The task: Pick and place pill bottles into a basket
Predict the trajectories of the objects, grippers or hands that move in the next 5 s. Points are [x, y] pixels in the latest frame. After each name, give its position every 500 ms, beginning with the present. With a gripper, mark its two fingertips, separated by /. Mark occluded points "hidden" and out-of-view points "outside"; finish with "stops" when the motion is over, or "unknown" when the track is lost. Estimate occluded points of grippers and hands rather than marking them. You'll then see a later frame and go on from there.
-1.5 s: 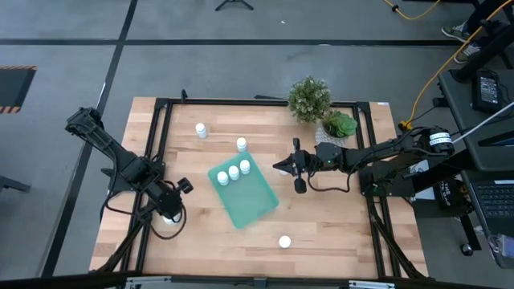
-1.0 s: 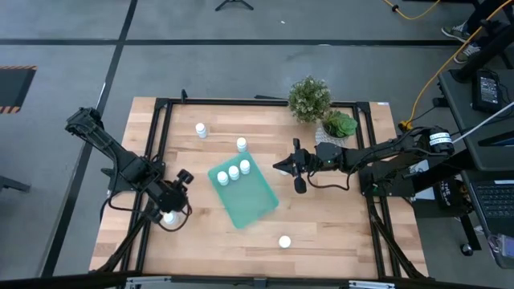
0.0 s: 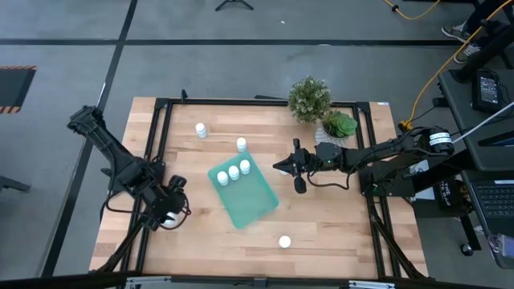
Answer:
white pill bottle: [171, 218] hidden hidden hidden hidden hidden hidden hidden hidden [198, 205] [202, 203]
robot's left gripper: [183, 206]/[174, 219] [176, 211]/[171, 225] [172, 209]/[168, 223] [171, 211]/[167, 225] [171, 212]/[168, 226] [171, 212]/[169, 225] [171, 212]/[169, 225] [171, 214]/[169, 223] [167, 214]/[165, 222] [184, 205]/[183, 214] [198, 196]/[199, 205]

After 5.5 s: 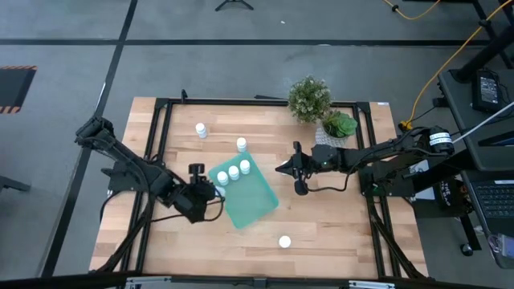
white pill bottle: [218, 192] [229, 186] [232, 187] hidden hidden hidden hidden hidden hidden hidden hidden
robot's left gripper: [213, 186]/[213, 195] [225, 180]/[226, 188] [225, 179]/[226, 188] [228, 184]/[228, 193] [233, 185]/[232, 193] [232, 188]/[231, 197] [231, 189]/[228, 197] [233, 186]/[230, 194] [233, 187]/[230, 195] [238, 185]/[234, 193] [233, 182]/[230, 190]

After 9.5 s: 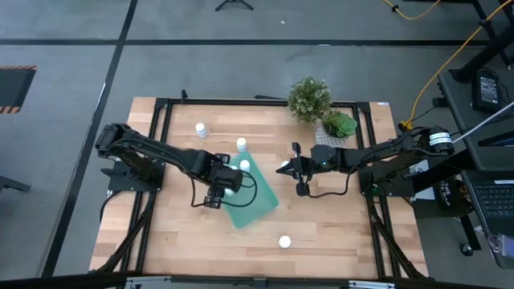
robot's left gripper: [226, 180]/[224, 190] [212, 175]/[212, 178] [213, 170]/[213, 170] [213, 154]/[213, 154] [214, 156]/[214, 157] [213, 154]/[213, 154] [211, 147]/[211, 147] stops
robot's right gripper: [276, 172]/[276, 172] [277, 173]/[276, 172] [277, 173]/[277, 172] [274, 166]/[274, 165] [286, 169]/[286, 168] [291, 168]/[291, 167] [291, 166]/[291, 166] [291, 167]/[290, 164] [291, 172]/[290, 160] stops

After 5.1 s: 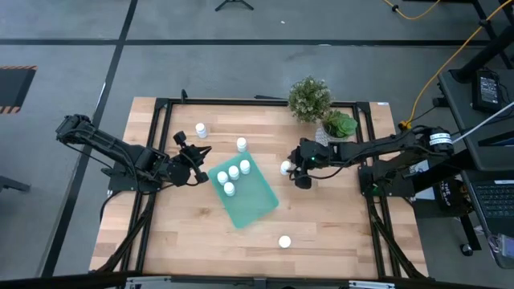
white pill bottle: [285, 168] [285, 168] [285, 168] [284, 168] [278, 163] [273, 160] [269, 166] [265, 172] [259, 173] [249, 176] [243, 180]
robot's left gripper: [211, 147]/[211, 148] [211, 147]/[211, 147] [211, 147]/[211, 147] [211, 147]/[211, 148] [211, 155]/[211, 155] [216, 165]/[216, 165] [214, 169]/[214, 169] [209, 174]/[209, 174] [210, 167]/[210, 167] stops
robot's right gripper: [287, 172]/[288, 159] [284, 171]/[286, 159] [284, 170]/[285, 161] [283, 172]/[283, 165] [277, 167]/[277, 159] [270, 165]/[269, 156] [268, 172]/[266, 164] [266, 177]/[264, 168] [259, 178]/[257, 169] [249, 181]/[247, 173] [244, 185]/[242, 177]

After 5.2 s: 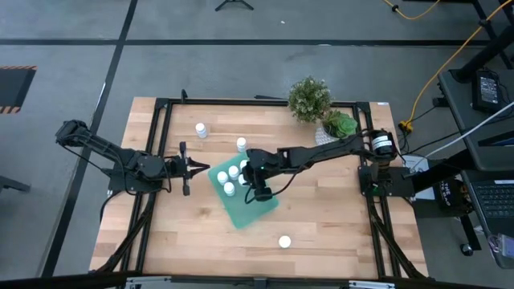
robot's right gripper: [243, 184]/[242, 176] [241, 187]/[240, 179] [241, 187]/[239, 179] [240, 188]/[239, 180] [239, 189]/[238, 181] [240, 189]/[238, 180] [240, 190]/[238, 180] [240, 189]/[238, 180] [240, 191]/[238, 177] [241, 188]/[239, 173] [253, 174]/[252, 169]

